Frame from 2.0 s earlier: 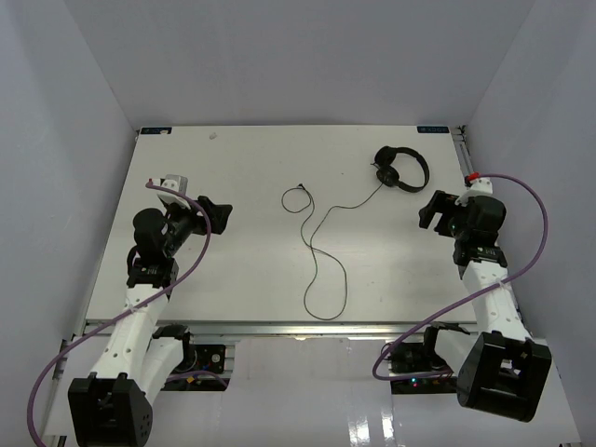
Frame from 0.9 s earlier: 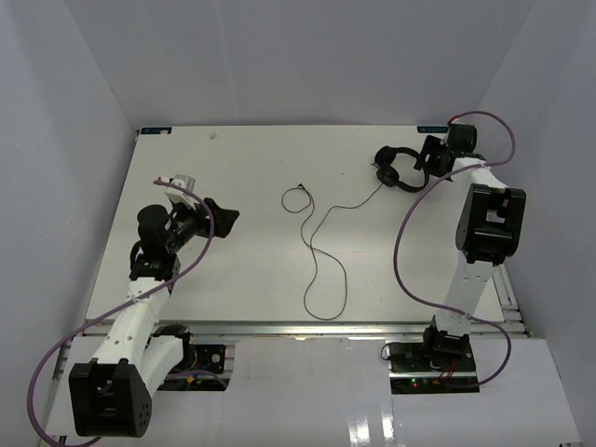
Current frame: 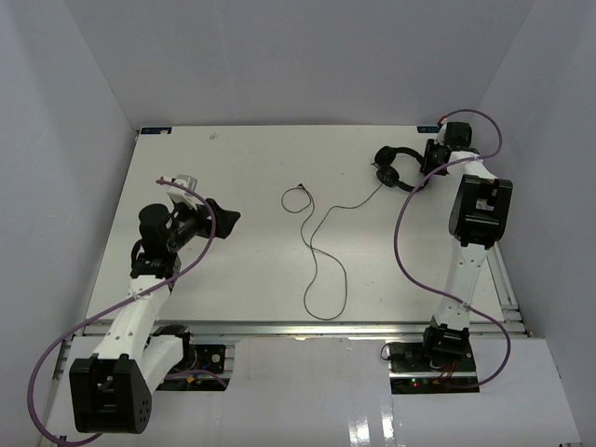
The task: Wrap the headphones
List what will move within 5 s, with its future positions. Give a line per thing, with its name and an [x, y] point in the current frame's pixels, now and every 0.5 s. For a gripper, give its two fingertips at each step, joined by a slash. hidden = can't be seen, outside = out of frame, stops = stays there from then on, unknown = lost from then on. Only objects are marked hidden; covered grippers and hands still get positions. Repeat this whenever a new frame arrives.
black headphones: [399, 169] [398, 175] [389, 197] [384, 207] [385, 199] [388, 184] [390, 181] [389, 195] [386, 218] [377, 266] [356, 259]
thin black headphone cable: [320, 243] [320, 243] [320, 246] [319, 248] [320, 250] [322, 252] [322, 252] [321, 254] [313, 248] [294, 238] [291, 231]
robot's left gripper: [215, 207]/[239, 213] [240, 212]/[261, 222] [297, 227]/[314, 249] [338, 240]/[349, 270] [356, 219]/[368, 240] [353, 227]/[360, 238] [357, 238]/[357, 238] [342, 230]/[342, 230] [319, 213]/[319, 213] [313, 195]/[313, 195] [315, 193]/[315, 193]
robot's right gripper: [421, 170]/[428, 171] [423, 180]/[423, 180] [415, 201]/[415, 201] [408, 203]/[408, 203] [406, 191]/[406, 191] [408, 172]/[408, 172] [409, 167]/[409, 167] [407, 176]/[407, 176] [406, 188]/[406, 188] [386, 231]/[386, 231] [373, 227]/[373, 227]

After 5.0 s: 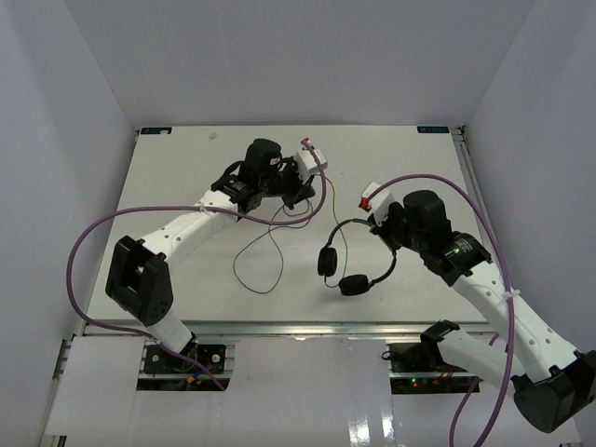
black headphones: [356, 259] [356, 222] [356, 202] [351, 176] [347, 158] [350, 146] [358, 137] [356, 137] [361, 154] [362, 203] [359, 231]
thin black headphone cable: [291, 231] [289, 218] [297, 221] [303, 231] [307, 231] [309, 230] [314, 224] [315, 221] [308, 217] [302, 225] [301, 226]
robot's left gripper: [315, 193]/[315, 193] [317, 179]/[317, 179] [339, 186]/[339, 186] [359, 231]/[359, 231] [359, 237]/[359, 237] [360, 244]/[360, 244] [345, 248]/[347, 250] [342, 244]/[343, 245] [319, 218]/[320, 219] [302, 199]/[302, 199] [308, 197]/[308, 197]
robot's right gripper: [373, 227]/[373, 227] [387, 201]/[387, 201] [388, 187]/[388, 187] [385, 170]/[385, 170] [382, 151]/[382, 151] [385, 146]/[385, 146] [390, 144]/[390, 144] [385, 143]/[385, 143] [380, 147]/[380, 147] [379, 177]/[379, 177] [370, 200]/[370, 200]

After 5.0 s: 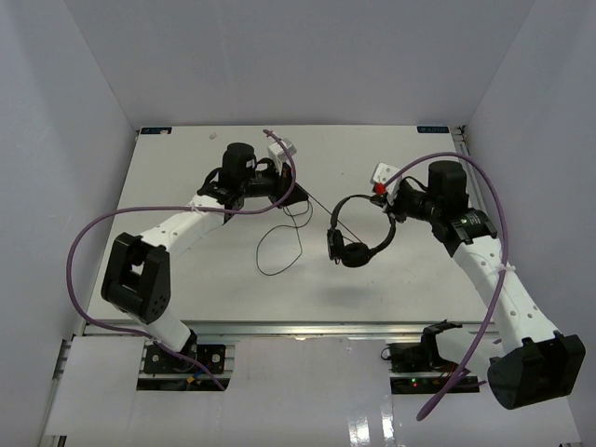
black headphones: [359, 233] [351, 206] [345, 189] [347, 167] [347, 142] [366, 130] [366, 144] [365, 172] [362, 221] [355, 233] [352, 217]
thin black headphone cable: [301, 226] [298, 222] [301, 218] [308, 218] [317, 203] [330, 199] [330, 203] [327, 209] [316, 216] [311, 217] [310, 208]
robot's left gripper: [307, 195]/[307, 195] [313, 199]/[313, 199] [327, 197]/[328, 197] [351, 211]/[353, 211] [356, 233]/[360, 234] [353, 257]/[356, 259] [348, 260]/[348, 260] [327, 234]/[327, 234] [311, 203]/[311, 203] [312, 200]/[312, 200] [314, 194]/[315, 194]
robot's right gripper: [370, 199]/[370, 199] [370, 183]/[370, 183] [378, 175]/[378, 175] [376, 163]/[376, 163] [385, 136]/[385, 136] [401, 132]/[401, 132] [409, 128]/[409, 128] [386, 157]/[386, 157] [385, 196]/[385, 196] [373, 204]/[373, 204] [373, 196]/[373, 196]

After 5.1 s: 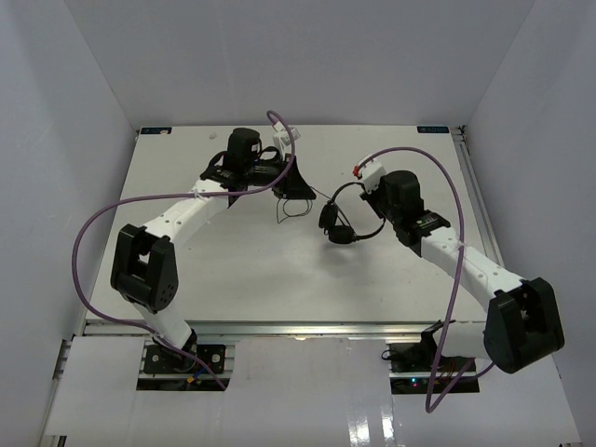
black headphones: [351, 214] [348, 185] [347, 168] [349, 142] [360, 137] [350, 162] [345, 221] [350, 227] [338, 207] [333, 185] [331, 169]
thin black headphone cable: [310, 207] [315, 202] [316, 204] [318, 193] [322, 197] [314, 212] [304, 228] [304, 223] [304, 217] [319, 223] [327, 216]
robot's left gripper: [315, 195]/[316, 196] [343, 211]/[344, 212] [346, 231]/[348, 232] [341, 237]/[344, 238] [333, 244]/[336, 245] [316, 233]/[316, 233] [306, 214]/[306, 214] [299, 211]/[299, 211] [308, 195]/[308, 195] [339, 215]/[339, 215] [347, 233]/[349, 233]
robot's right gripper: [376, 193]/[376, 193] [379, 174]/[379, 174] [377, 160]/[377, 160] [377, 146]/[377, 146] [398, 134]/[398, 134] [377, 147]/[377, 147] [359, 187]/[359, 187] [365, 196]/[365, 196] [359, 178]/[359, 178] [358, 165]/[358, 165] [366, 153]/[366, 153]

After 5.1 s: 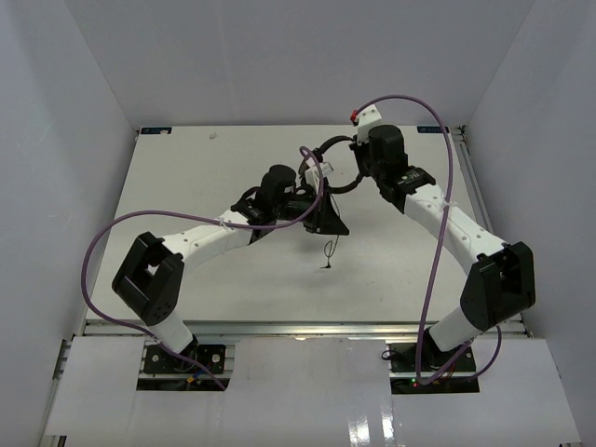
black headphones: [331, 166] [337, 160] [337, 160] [338, 164] [341, 181] [337, 207] [332, 220] [330, 217] [325, 208] [319, 204] [315, 207]
thin black headphone cable: [328, 214] [332, 206] [331, 203] [328, 202] [322, 207] [313, 219] [314, 224] [315, 218] [311, 210] [306, 207] [304, 207]
robot's left gripper: [347, 231]/[349, 231] [345, 236]/[345, 236] [342, 231]/[343, 232] [333, 226]/[333, 226] [313, 212]/[314, 212] [310, 219]/[310, 219] [301, 216]/[302, 217] [289, 199]/[293, 202] [295, 188]/[298, 192] [289, 187]/[294, 191] [255, 163]/[275, 171]
robot's right gripper: [363, 154]/[363, 154] [368, 148]/[368, 148] [362, 156]/[362, 156] [362, 159]/[362, 159] [368, 168]/[368, 168] [360, 185]/[360, 185] [348, 199]/[348, 199] [346, 196]/[346, 196] [342, 189]/[342, 189] [338, 187]/[338, 187] [328, 195]/[336, 185]

